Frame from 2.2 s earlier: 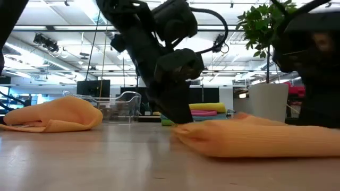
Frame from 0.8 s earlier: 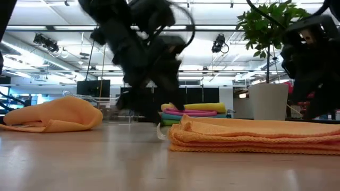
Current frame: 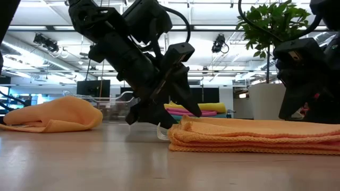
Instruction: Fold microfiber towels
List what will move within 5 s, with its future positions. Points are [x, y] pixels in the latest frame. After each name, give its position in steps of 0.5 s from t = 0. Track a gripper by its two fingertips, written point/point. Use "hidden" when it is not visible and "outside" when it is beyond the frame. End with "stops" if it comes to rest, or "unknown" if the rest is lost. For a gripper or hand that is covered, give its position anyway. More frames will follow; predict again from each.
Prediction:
orange microfiber towel: [258, 136] [254, 133] [251, 130] [201, 74] [218, 126] [204, 131] [190, 136] [182, 139] [170, 143] stops
robot's left gripper: [174, 145]/[193, 131] [171, 148]/[176, 145] [179, 118]/[179, 118] [175, 36]/[175, 36] [127, 129]/[127, 129] [101, 123]/[94, 124] [136, 59]/[131, 44] [137, 122]/[137, 120] [98, 97]/[96, 95] [77, 87]/[85, 76] [70, 133]/[92, 105]
robot's right gripper: [279, 122]/[296, 137] [283, 134]/[284, 134] [263, 107]/[263, 108] [235, 55]/[235, 55] [302, 115]/[296, 116] [339, 42]/[325, 81] [260, 77]/[278, 104] [255, 120]/[279, 143] [228, 122]/[251, 145] [233, 122]/[256, 144] [234, 123]/[256, 144]

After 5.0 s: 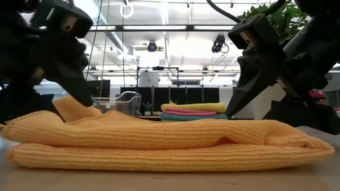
orange microfiber towel: [167, 143] [173, 144] [174, 138] [178, 118] [186, 99] [187, 97] [189, 96] [189, 99] [190, 101] stops
robot's left gripper: [70, 133]/[92, 105] [103, 151]/[128, 127] [117, 146]/[120, 143] [155, 104]/[156, 103] [174, 72]/[174, 72] [182, 84]/[182, 84] [172, 94]/[173, 94] [169, 94]/[175, 92] [174, 79]/[181, 75] [181, 92]/[182, 92] [179, 98]/[179, 98]
robot's right gripper: [234, 123]/[256, 144] [231, 122]/[253, 143] [237, 131]/[238, 132] [220, 105]/[221, 105] [219, 71]/[219, 71] [220, 82]/[221, 82] [214, 97]/[214, 97] [214, 98]/[215, 99] [211, 89]/[218, 93] [209, 89]/[215, 90] [216, 99]/[221, 97]

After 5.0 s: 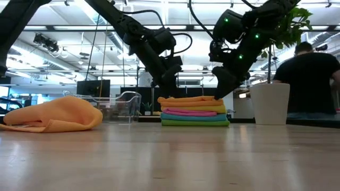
orange microfiber towel: [55, 116] [55, 116] [55, 116] [55, 116] [55, 116] [55, 116] [55, 116] [53, 118] [88, 103] [128, 88] [94, 126]
robot's left gripper: [179, 98]/[179, 98] [179, 98]/[179, 98] [176, 106]/[176, 106] [176, 105]/[176, 105] [176, 106]/[176, 106] [177, 93]/[177, 93] [133, 94]/[133, 94] [70, 109]/[57, 108] [109, 117]/[108, 116] [128, 89]/[124, 88] [115, 119]/[93, 113]
robot's right gripper: [216, 99]/[221, 97] [220, 99]/[220, 99] [224, 94]/[224, 94] [215, 87]/[217, 89] [223, 102]/[223, 103] [220, 96]/[220, 96] [208, 83]/[208, 83] [203, 71]/[203, 72] [220, 65]/[220, 66] [215, 72]/[215, 73] [179, 108]/[190, 123]

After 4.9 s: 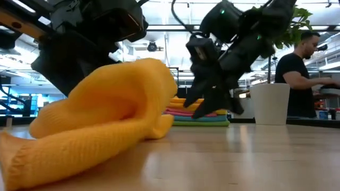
orange microfiber towel: [93, 122] [98, 142] [98, 142] [97, 142] [97, 142] [97, 142] [87, 128] [70, 127] [83, 129] [105, 131] [126, 133]
robot's left gripper: [114, 121]/[96, 117] [113, 99]/[80, 83] [114, 89]/[107, 79] [138, 100]/[135, 95] [139, 100]/[136, 96] [134, 88]/[134, 87] [32, 16]/[30, 14] outside outside outside outside
robot's right gripper: [186, 106]/[195, 117] [157, 108]/[171, 130] [143, 112]/[150, 121] [146, 109]/[146, 109] [141, 103]/[141, 104] [140, 99]/[141, 100] [151, 63]/[154, 84] [119, 87]/[123, 105] [131, 124]/[132, 129] [183, 109]/[183, 109] [234, 98]/[234, 100]

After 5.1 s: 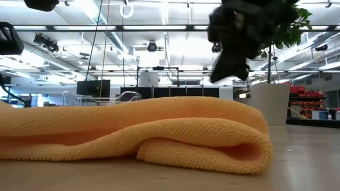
orange microfiber towel: [130, 134] [130, 134] [133, 127] [149, 101] [176, 61] [181, 68] [171, 119] [175, 122] [179, 127] [181, 131] [181, 134]
robot's left gripper: outside outside outside outside outside [27, 13]/[26, 11] [43, 76]/[43, 75] [55, 94]/[55, 94] [81, 98]/[82, 98] [71, 107]/[72, 104] [98, 112]/[99, 111]
robot's right gripper: [214, 80]/[214, 84] [198, 115]/[203, 126] [200, 126]/[201, 127] [224, 16]/[224, 16] outside [333, 5]/[333, 5] outside [304, 102]/[304, 102] [288, 106]/[288, 106] [284, 107]/[289, 111] [324, 110]/[326, 113]

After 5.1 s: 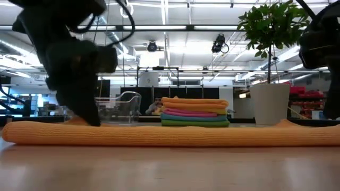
orange microfiber towel: [181, 134] [186, 136] [202, 137] [199, 138] [260, 154] [263, 154] [263, 154] [263, 154] [262, 154] stops
robot's left gripper: [98, 126]/[98, 125] [107, 124]/[107, 123] [141, 82]/[141, 81] [102, 141]/[102, 141] [120, 107]/[117, 104] [207, 78]/[179, 87] [174, 131]/[117, 156] [158, 152]/[104, 173] [138, 180]/[108, 190] [136, 182]/[111, 190] [134, 183]/[113, 190]
robot's right gripper: [329, 117]/[329, 118] [307, 132]/[307, 132] [256, 80]/[256, 80] [207, 117]/[207, 117] [319, 145]/[319, 145] outside outside outside outside outside outside

